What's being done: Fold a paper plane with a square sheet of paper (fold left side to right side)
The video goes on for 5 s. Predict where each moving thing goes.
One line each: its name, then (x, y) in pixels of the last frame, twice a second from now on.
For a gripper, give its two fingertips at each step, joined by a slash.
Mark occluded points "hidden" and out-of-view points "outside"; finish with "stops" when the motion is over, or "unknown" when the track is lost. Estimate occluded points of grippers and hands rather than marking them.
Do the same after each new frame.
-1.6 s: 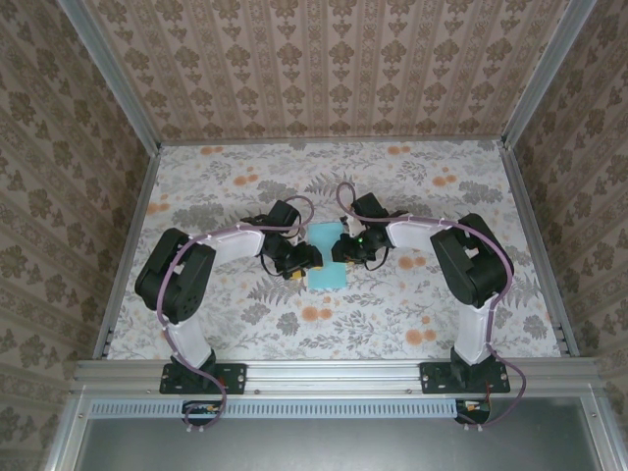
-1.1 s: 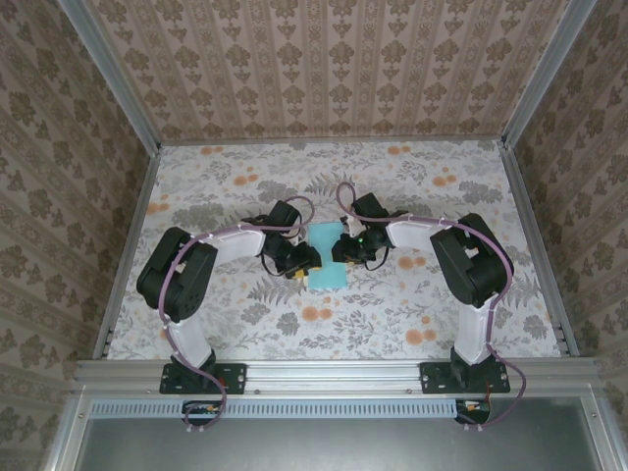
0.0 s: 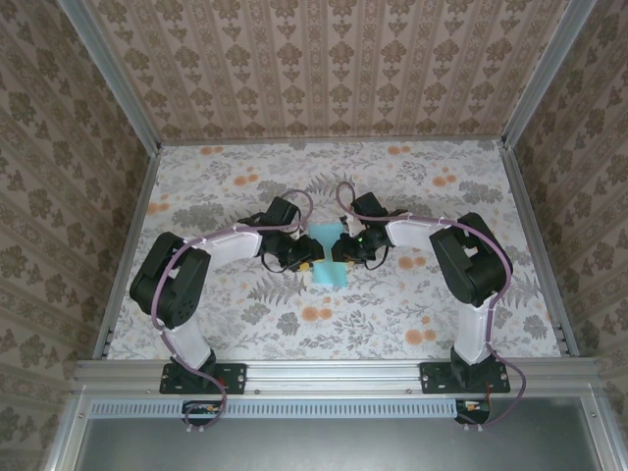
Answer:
robot's left gripper: (312, 265)/(322, 260) (312, 267)/(322, 262) (314, 263)/(325, 257) (317, 263)/(324, 258) (319, 264)/(319, 264) (320, 265)/(320, 265) (321, 265)/(321, 265) (321, 264)/(321, 264) (307, 265)/(316, 258) (317, 228)/(321, 226) (342, 231)/(345, 230)
robot's right gripper: (334, 260)/(340, 261) (334, 260)/(340, 261) (333, 260)/(340, 261) (333, 260)/(340, 260) (338, 254)/(350, 254) (327, 289)/(344, 275) (320, 290)/(332, 274) (326, 280)/(327, 280) (329, 275)/(329, 275) stops

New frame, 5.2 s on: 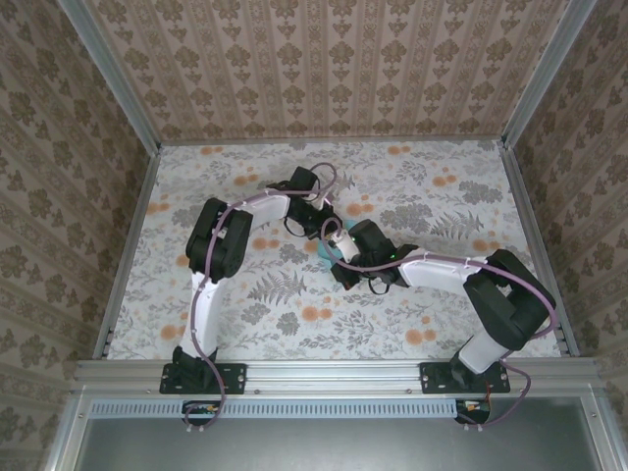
robot's right gripper: (333, 271)/(334, 270) (344, 266)/(344, 266) (347, 260)/(347, 260) (347, 261)/(348, 261) (348, 262)/(348, 262) stops

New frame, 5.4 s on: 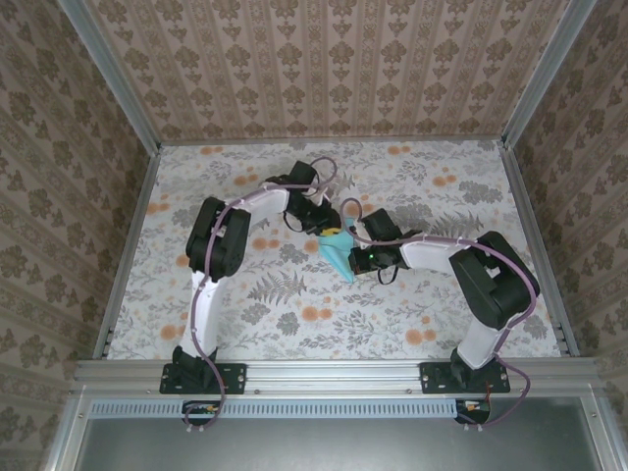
robot's left gripper: (336, 233)/(340, 231) (326, 235)/(328, 234) (334, 249)/(336, 249) (331, 256)/(333, 255) stops
robot's right gripper: (352, 264)/(353, 264) (352, 264)/(352, 264) (352, 264)/(352, 264) (352, 264)/(353, 264) (352, 264)/(353, 264) (357, 257)/(363, 257) (335, 263)/(336, 263) (331, 265)/(332, 265) (335, 270)/(335, 270) (338, 271)/(338, 271) (340, 273)/(340, 273)

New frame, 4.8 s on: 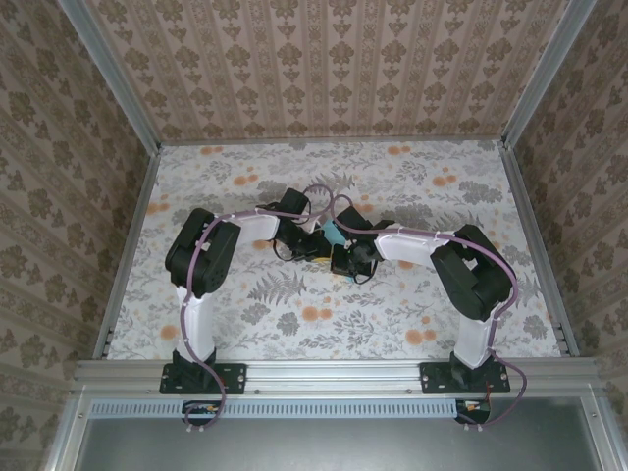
robot's left gripper: (328, 259)/(330, 259) (328, 259)/(330, 259) (328, 259)/(330, 259) (328, 259)/(330, 259) (328, 259)/(330, 259) (325, 256)/(328, 256) (335, 266)/(336, 266) (334, 266)/(335, 266) (321, 258)/(322, 258) (305, 245)/(310, 244) (298, 253)/(309, 248)
robot's right gripper: (338, 272)/(339, 272) (344, 275)/(344, 275) (349, 280)/(349, 280) (354, 278)/(354, 279) (346, 274)/(346, 274) (347, 276)/(347, 276) (347, 276)/(347, 276) (347, 276)/(347, 276) (348, 276)/(348, 276) (349, 278)/(350, 278) (349, 251)/(368, 251)

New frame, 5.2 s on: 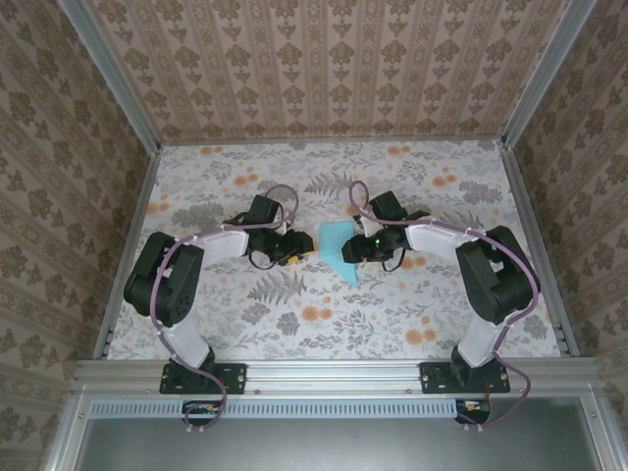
robot's left gripper: (302, 257)/(313, 251) (310, 261)/(321, 254) (322, 258)/(331, 252) (329, 247)/(334, 244) (334, 241)/(338, 239) (334, 241)/(338, 238) (324, 240)/(335, 234) (322, 243)/(329, 238) (332, 251)/(340, 246) stops
robot's right gripper: (345, 258)/(360, 257) (348, 257)/(349, 257) (351, 256)/(351, 256) (355, 248)/(368, 246) (340, 276)/(355, 269) (342, 272)/(354, 267) (347, 268)/(347, 267) (348, 272)/(348, 272) (345, 270)/(345, 270) (344, 273)/(344, 273) (342, 263)/(351, 263)

